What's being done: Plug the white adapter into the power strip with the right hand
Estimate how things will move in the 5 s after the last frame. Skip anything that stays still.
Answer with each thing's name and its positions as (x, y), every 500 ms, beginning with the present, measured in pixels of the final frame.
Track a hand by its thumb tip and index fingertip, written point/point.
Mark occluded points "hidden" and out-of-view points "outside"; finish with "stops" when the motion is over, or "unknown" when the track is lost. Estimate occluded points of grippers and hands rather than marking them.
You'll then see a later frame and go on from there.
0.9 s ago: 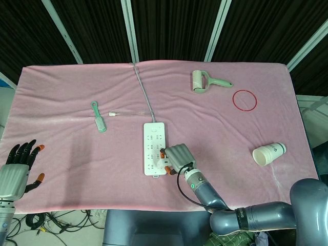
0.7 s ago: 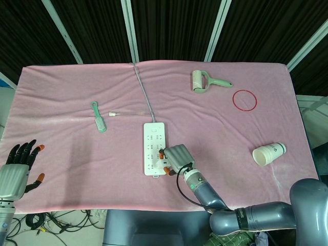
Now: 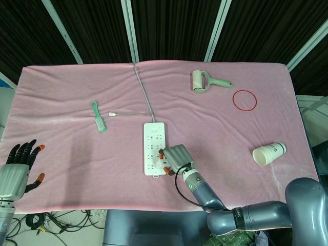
right robot hand: (165, 168)/(161, 158) (166, 168)/(162, 158) (165, 168)/(161, 159) (163, 168)/(159, 159) (162, 169)/(158, 160) (160, 170)/(156, 161) (159, 170)/(155, 161) (158, 170)/(154, 161) (159, 171)/(155, 161) (162, 174)/(153, 155) (164, 174)/(154, 150)

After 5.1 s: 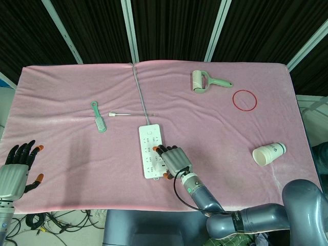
right robot hand: (164, 174)/(154, 149) (169, 166)/(163, 152) (169, 164)/(169, 162) (163, 167)/(162, 164) (160, 167)/(159, 164) (156, 167)/(155, 165) (153, 168)/(153, 165) (156, 167)/(154, 161) (163, 162)/(156, 143) (194, 152)/(189, 118) (255, 158)/(255, 123)

